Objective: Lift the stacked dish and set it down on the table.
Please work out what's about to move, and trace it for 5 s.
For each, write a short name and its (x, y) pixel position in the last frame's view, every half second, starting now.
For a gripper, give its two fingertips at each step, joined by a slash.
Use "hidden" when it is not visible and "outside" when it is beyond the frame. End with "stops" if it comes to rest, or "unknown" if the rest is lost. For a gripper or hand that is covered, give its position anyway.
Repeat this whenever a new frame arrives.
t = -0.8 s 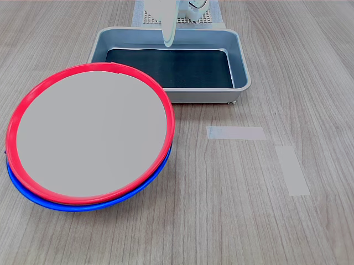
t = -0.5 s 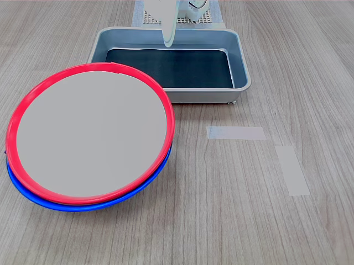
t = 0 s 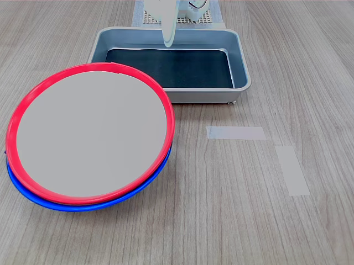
red-rimmed white dish: (90, 134) (90, 134) (90, 134) (90, 134) (90, 135) (87, 138) (81, 126) (139, 105) (241, 120) (267, 150) (264, 152)
white robot gripper: (168, 46)/(167, 42) (168, 46)/(167, 42) (148, 35)/(148, 29) (115, 51)/(109, 49) (100, 74)/(92, 72) (96, 92)/(87, 91) (94, 86)/(86, 86) (128, 65)/(127, 64) (191, 81)/(200, 81) (216, 114)/(225, 116) (205, 90)/(213, 90)

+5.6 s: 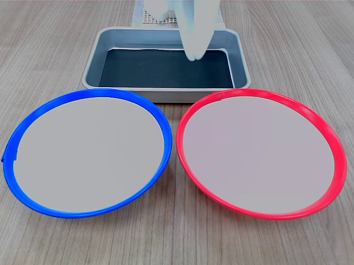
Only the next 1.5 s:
white robot gripper: (191, 60)/(198, 59) (186, 56)/(190, 54) (181, 51)/(183, 48) (175, 47)/(175, 43)

